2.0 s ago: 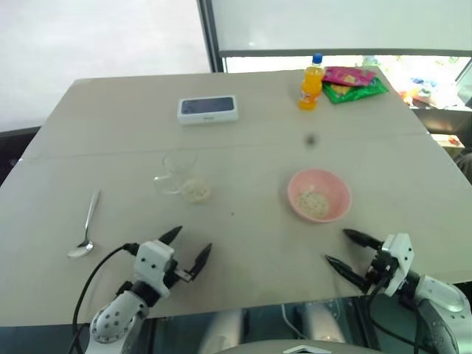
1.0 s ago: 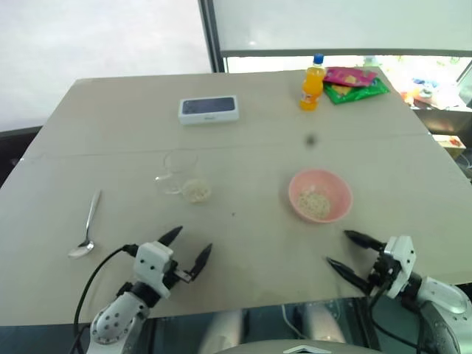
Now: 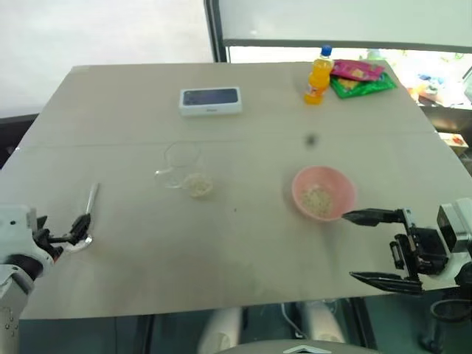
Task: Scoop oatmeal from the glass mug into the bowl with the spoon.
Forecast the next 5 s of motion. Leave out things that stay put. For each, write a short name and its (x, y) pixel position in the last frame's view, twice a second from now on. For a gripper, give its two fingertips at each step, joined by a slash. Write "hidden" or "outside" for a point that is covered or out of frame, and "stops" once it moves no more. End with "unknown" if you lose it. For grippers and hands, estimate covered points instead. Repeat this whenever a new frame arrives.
metal spoon: (87, 221) (87, 219) (113, 169) (144, 107) (199, 86) (251, 120) (251, 119) (268, 109) (315, 99) (326, 101) (325, 98)
clear glass mug: (186, 170) (186, 170) (185, 169) (184, 169) (178, 169) (176, 170) stops
left gripper: (47, 216)/(89, 214) (74, 220)/(106, 220) (109, 175)/(124, 176) (140, 119)/(149, 121) (193, 97)/(199, 101) (243, 125)/(247, 128) (245, 125)/(249, 129) (207, 98)/(230, 117) (142, 133)/(170, 138) (117, 184)/(145, 184) (132, 171)/(158, 174)
right gripper: (350, 273)/(341, 215) (345, 280)/(340, 223) (337, 237)/(341, 189) (327, 186)/(341, 146) (295, 114)/(321, 94) (235, 86)/(262, 83) (254, 83)/(262, 82) (278, 72)/(283, 70) (328, 68)/(333, 66) (338, 71)/(343, 69) (339, 68)/(344, 66)

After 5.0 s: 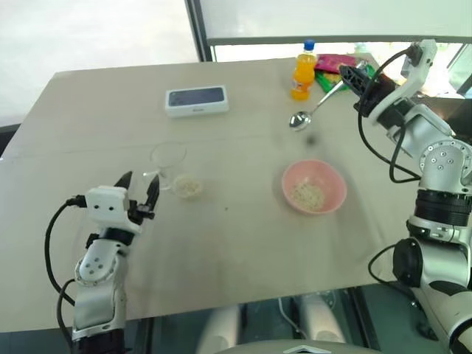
metal spoon: (325, 98) (327, 102) (325, 102) (304, 84) (295, 82) (274, 108) (255, 148) (257, 151) (257, 152) (269, 149) (295, 128)
clear glass mug: (174, 170) (175, 170) (174, 175) (198, 164) (220, 154) (249, 150) (250, 150) (251, 150) (251, 151) (255, 153) (260, 155)
left gripper: (132, 171)/(158, 174) (140, 167)/(155, 172) (146, 164)/(155, 168) (174, 148)/(180, 151) (196, 136)/(202, 140) (232, 128)/(237, 132) (240, 124)/(243, 128) (243, 125)/(246, 130) (243, 125)/(246, 130) (245, 128)/(248, 132) (247, 128)/(251, 133)
right gripper: (339, 68)/(344, 66) (341, 74)/(347, 72) (339, 74)/(344, 72) (319, 48)/(324, 46) (309, 42)/(314, 40) (274, 73)/(280, 70) (252, 124)/(257, 120) (257, 126)/(262, 122) (254, 129)/(259, 126) (275, 124)/(280, 121) (309, 101)/(314, 98)

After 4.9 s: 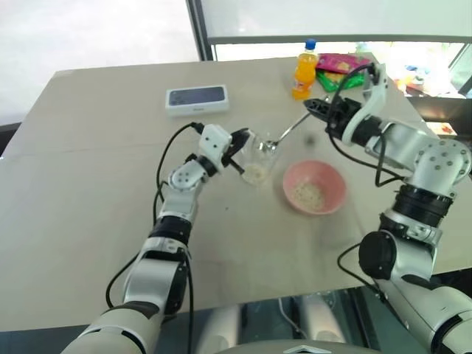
metal spoon: (291, 129) (310, 122) (312, 122) (330, 133) (339, 151) (330, 160) (324, 151) (291, 117) (271, 142) (263, 158) (266, 161)
left gripper: (246, 128)/(250, 133) (249, 128)/(253, 133) (249, 129)/(252, 134) (245, 130)/(248, 135) (239, 130)/(243, 134) (237, 131)/(241, 136) (237, 133)/(241, 138) (239, 137)/(242, 142) (238, 138)/(242, 143) (237, 139)/(240, 143) (239, 142)/(243, 147)
right gripper: (304, 103)/(308, 100) (332, 94)/(336, 91) (339, 95)/(344, 92) (358, 109)/(363, 105) (361, 126)/(365, 123) (336, 134)/(341, 131) (322, 132)/(327, 127) (298, 86)/(303, 82) (277, 84)/(294, 73) (282, 71)/(313, 59) (280, 80)/(309, 68)

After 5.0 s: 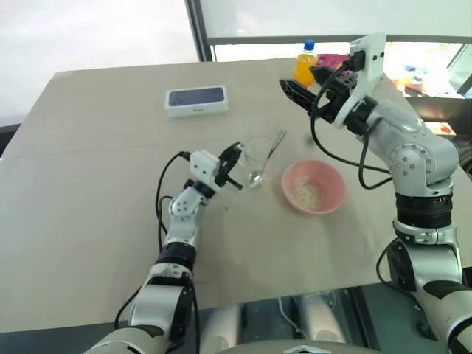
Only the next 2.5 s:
left gripper: (239, 142)/(243, 147) (236, 139)/(243, 150) (226, 135)/(245, 153) (200, 144)/(226, 159) (183, 193)/(210, 206) (176, 229)/(201, 240)
right gripper: (280, 80)/(309, 68) (278, 87)/(307, 73) (277, 91)/(305, 76) (322, 106)/(349, 99) (343, 185)/(366, 170) (350, 242)/(369, 219)

